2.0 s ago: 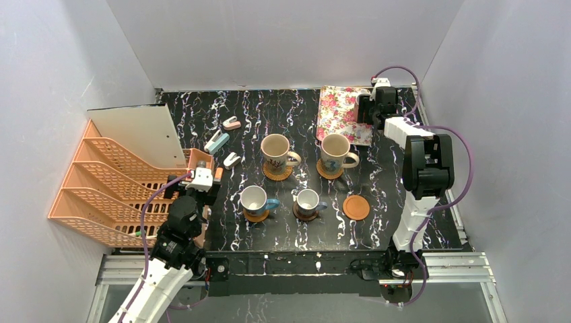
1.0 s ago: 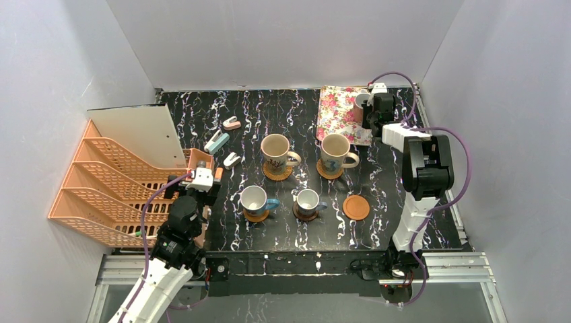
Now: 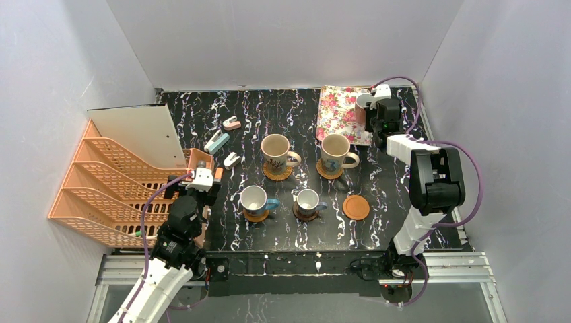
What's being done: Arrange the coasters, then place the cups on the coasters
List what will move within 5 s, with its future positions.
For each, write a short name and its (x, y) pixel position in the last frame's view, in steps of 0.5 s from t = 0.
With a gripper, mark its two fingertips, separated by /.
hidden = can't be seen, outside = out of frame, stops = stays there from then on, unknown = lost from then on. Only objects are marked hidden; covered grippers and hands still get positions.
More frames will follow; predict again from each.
pink mug with white interior: (364, 109) (362, 114) (363, 114) (363, 113) (364, 112) (364, 112) (369, 105) (380, 93) (384, 106) (368, 149) (359, 180)
robot's right gripper: (367, 118)/(371, 118) (365, 124)/(369, 124) (363, 123)/(372, 122) (365, 119)/(373, 118) (365, 120)/(370, 120) (366, 121)/(370, 121) (371, 113)/(375, 113) (387, 101)/(391, 101) (390, 115)/(394, 113) (376, 158)/(380, 155) (367, 190)/(369, 187)

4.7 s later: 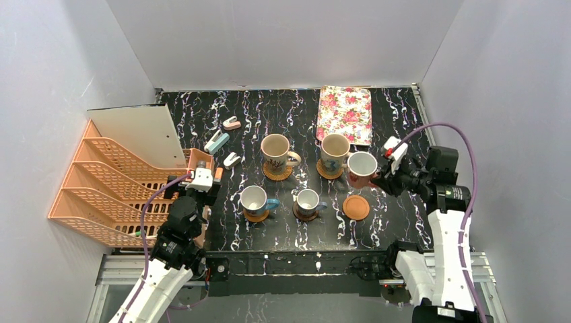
pink mug with white interior: (362, 170) (355, 190) (364, 190) (367, 191) (365, 193) (364, 196) (364, 198) stops
robot's right gripper: (371, 178)/(374, 175) (366, 196)/(367, 193) (369, 199)/(371, 195) (378, 197)/(379, 194) (375, 201)/(376, 198) (374, 203)/(375, 199) stops

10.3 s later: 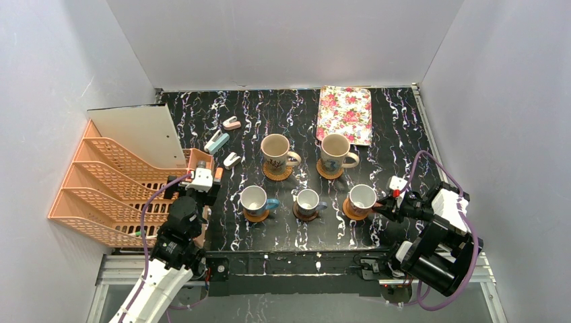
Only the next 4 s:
robot's left gripper: (176, 176)/(205, 180) (176, 176)/(205, 180) (176, 176)/(205, 180) (176, 176)/(205, 180) (176, 176)/(205, 180) (177, 176)/(206, 181) (185, 168)/(212, 177) (170, 168)/(204, 179) (177, 179)/(208, 193)
robot's right gripper: (372, 208)/(374, 203) (371, 208)/(374, 201) (370, 212)/(375, 197) (373, 211)/(383, 188) (385, 192)/(404, 174) (386, 178)/(408, 164) (343, 167)/(360, 149) (366, 191)/(390, 164) (372, 213)/(397, 186)

